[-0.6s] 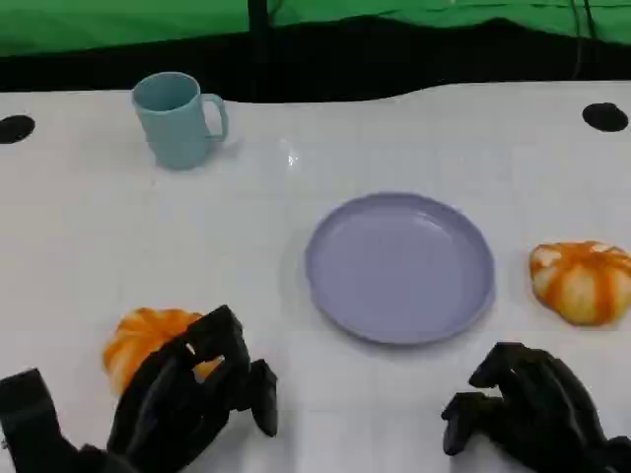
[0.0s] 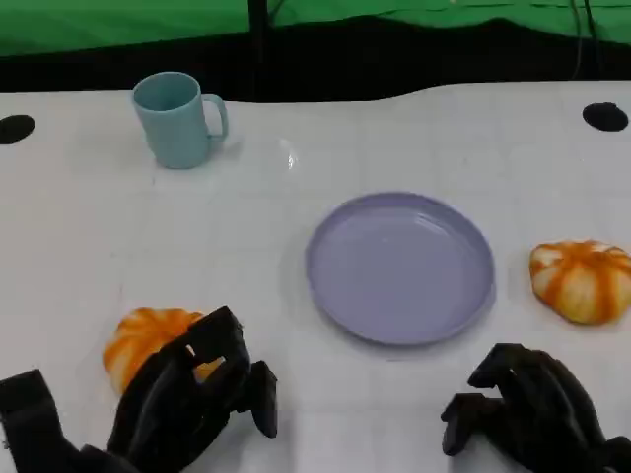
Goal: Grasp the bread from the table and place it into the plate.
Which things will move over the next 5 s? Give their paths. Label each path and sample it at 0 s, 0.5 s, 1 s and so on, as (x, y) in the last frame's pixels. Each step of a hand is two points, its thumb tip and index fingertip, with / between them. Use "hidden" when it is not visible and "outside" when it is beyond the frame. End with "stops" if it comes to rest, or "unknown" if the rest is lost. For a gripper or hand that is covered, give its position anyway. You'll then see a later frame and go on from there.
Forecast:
orange striped bread roll: (163, 355) (163, 355) (163, 355) (163, 355) (163, 355) (162, 356) (161, 357) (165, 349) (170, 341) (179, 323) (203, 294)
left black robot hand: (269, 434)/(241, 380) (259, 415)/(255, 360) (248, 397)/(269, 339) (237, 382)/(274, 311) (209, 396)/(243, 287) (175, 415)/(217, 290) (163, 417)/(203, 315) (163, 397)/(201, 317) (175, 381)/(203, 317) (195, 358)/(209, 298) (223, 330)/(227, 264)

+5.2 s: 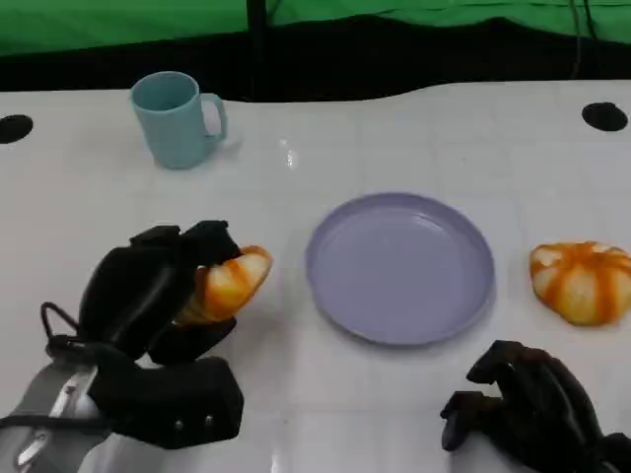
orange striped bread roll: (215, 285) (291, 223) (350, 220) (400, 223) (413, 258) (417, 290) (413, 293) stops
left black robot hand: (234, 323)/(238, 255) (295, 268)/(312, 199) (345, 264)/(369, 196) (383, 265)/(418, 199) (376, 275)/(424, 211) (369, 268)/(418, 198) (350, 270)/(397, 196) (339, 307)/(364, 230) (307, 323)/(326, 301) (293, 388)/(285, 348) (283, 440)/(251, 385)

